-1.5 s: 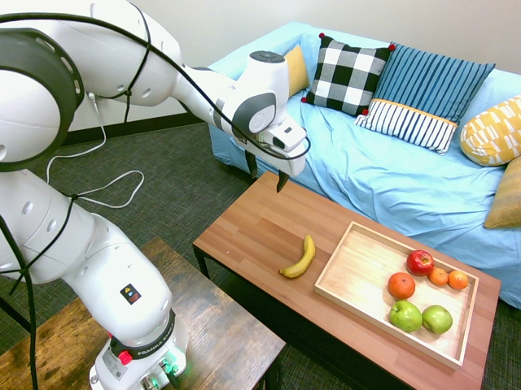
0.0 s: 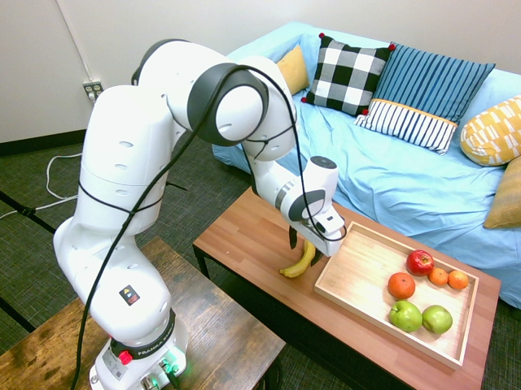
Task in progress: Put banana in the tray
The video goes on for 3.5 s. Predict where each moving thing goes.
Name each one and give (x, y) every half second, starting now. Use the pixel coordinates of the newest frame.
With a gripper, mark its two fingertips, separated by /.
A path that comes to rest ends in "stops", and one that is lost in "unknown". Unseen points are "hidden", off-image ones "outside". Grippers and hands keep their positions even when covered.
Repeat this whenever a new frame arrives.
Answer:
yellow banana: (301, 259) (301, 259) (301, 259) (302, 253) (320, 237) (354, 263) (360, 274) (357, 279)
gripper: (313, 264)/(295, 248) (314, 272)/(297, 255) (314, 270)/(299, 255) (310, 264)/(302, 256) (334, 239)/(329, 235) (369, 271)/(364, 266) (370, 284)/(365, 279) (368, 285)/(363, 280)

